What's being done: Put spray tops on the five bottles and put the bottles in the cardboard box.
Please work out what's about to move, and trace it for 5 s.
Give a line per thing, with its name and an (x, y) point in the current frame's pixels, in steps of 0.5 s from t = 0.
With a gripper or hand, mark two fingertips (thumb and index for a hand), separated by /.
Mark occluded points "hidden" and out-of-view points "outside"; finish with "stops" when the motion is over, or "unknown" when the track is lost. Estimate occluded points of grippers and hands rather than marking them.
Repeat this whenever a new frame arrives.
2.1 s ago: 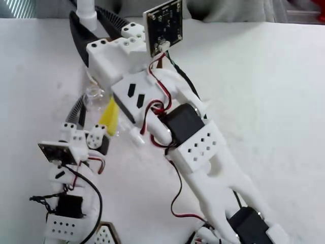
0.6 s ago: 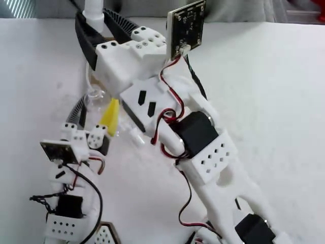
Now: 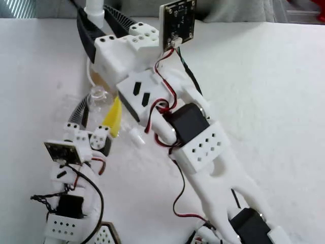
clear plastic bottle: (97, 111) (97, 111) (97, 111) (97, 111) (97, 111) (97, 111) (97, 111) (98, 111) (98, 111) (95, 109) (82, 100)
white spray top: (95, 12) (98, 15) (101, 25) (102, 43) (100, 58) (99, 73) (98, 81) (100, 80) (101, 81) (97, 81) (79, 78)
left gripper: (89, 94)/(118, 96) (89, 94)/(119, 95) (89, 94)/(120, 94) (89, 94)/(119, 95) (89, 94)/(119, 95) (89, 95)/(119, 95) (89, 95)/(120, 96) (90, 96)/(120, 97) (90, 96)/(120, 97) (87, 95)/(117, 95) (70, 89)/(105, 86)
right gripper: (80, 7)/(103, 6) (83, 13)/(106, 10) (87, 24)/(108, 21) (90, 44)/(109, 42) (89, 59)/(107, 56) (87, 74)/(105, 70) (87, 85)/(106, 77) (91, 88)/(115, 76) (115, 86)/(141, 74) (158, 84)/(183, 76) (191, 102)/(207, 99)

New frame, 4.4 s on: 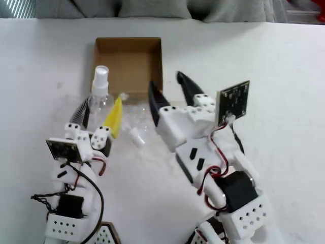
clear plastic bottle: (98, 111) (85, 102) (72, 92) (58, 83) (71, 50) (94, 32) (105, 32) (108, 36) (107, 41) stops
white spray top: (101, 81) (83, 78) (65, 75) (46, 68) (66, 14) (92, 4) (104, 4) (108, 8) (107, 13) stops
left gripper: (90, 96)/(120, 97) (73, 90)/(108, 88) (57, 85)/(96, 79) (37, 77)/(81, 69) (57, 27)/(93, 26) (81, 18)/(111, 15) (93, 18)/(119, 15) (97, 23)/(121, 21) (96, 28)/(119, 26) stops
right gripper: (151, 81)/(178, 72) (185, 98)/(203, 94) (218, 116)/(227, 117) (231, 123)/(237, 126) stops
human hand: outside outside outside outside outside outside outside (48, 243)/(56, 239) (52, 243)/(63, 235) stops

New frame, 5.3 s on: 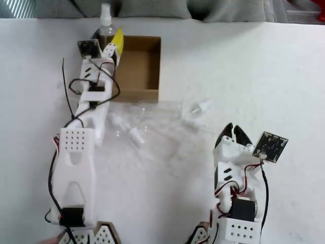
white spray top: (106, 15) (103, 23) (105, 18) stops
left gripper: (97, 29)/(120, 27) (95, 34)/(128, 30) (94, 34)/(128, 31) (92, 29)/(125, 25) (86, 30)/(122, 28) (77, 46)/(120, 47) (68, 73)/(114, 80) (63, 99)/(103, 111) (67, 111)/(97, 127) (73, 122)/(93, 141) (83, 126)/(95, 149)

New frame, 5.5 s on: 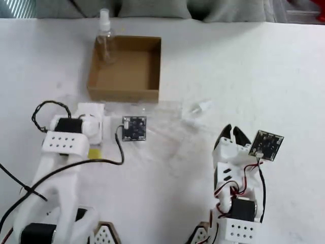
clear plastic bottle: hidden hidden hidden hidden hidden hidden (100, 161) (94, 166) (91, 169) stops
left gripper: (93, 130)/(96, 158) (100, 130)/(107, 158) (102, 128)/(110, 156) (105, 127)/(114, 155) (106, 130)/(116, 155) (107, 141)/(115, 162) (104, 148)/(117, 162) (98, 152)/(114, 162) (91, 154)/(116, 161) (89, 153)/(119, 161) (91, 150)/(119, 159)

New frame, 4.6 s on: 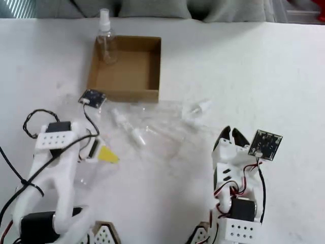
left gripper: (88, 152)/(119, 161) (91, 149)/(119, 159) (92, 149)/(120, 160) (93, 149)/(120, 160) (92, 150)/(116, 160) (91, 150)/(113, 159) (90, 149)/(114, 158) (90, 148)/(117, 156) (90, 146)/(119, 155) (91, 145)/(121, 154) (92, 145)/(122, 154)

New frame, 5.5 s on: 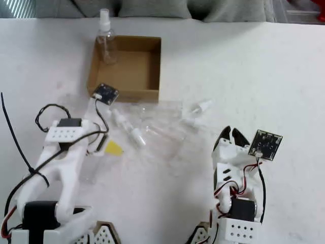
clear plastic bottle: (92, 164) (92, 164) (91, 162) (82, 169) (74, 169) (70, 164) (70, 160) stops
left gripper: (92, 144)/(123, 153) (91, 144)/(119, 156) (91, 144)/(112, 154) (79, 148)/(99, 154) (70, 148)/(91, 152) (66, 146)/(87, 149) stops
right gripper: (229, 126)/(235, 128) (229, 126)/(235, 128) (229, 126)/(235, 128) (227, 132)/(233, 133) (196, 132)/(204, 130) (158, 134)/(166, 130) (126, 131)/(135, 126) (109, 125)/(120, 117) (109, 126)/(121, 117) (112, 124)/(124, 115) (112, 125)/(125, 116)

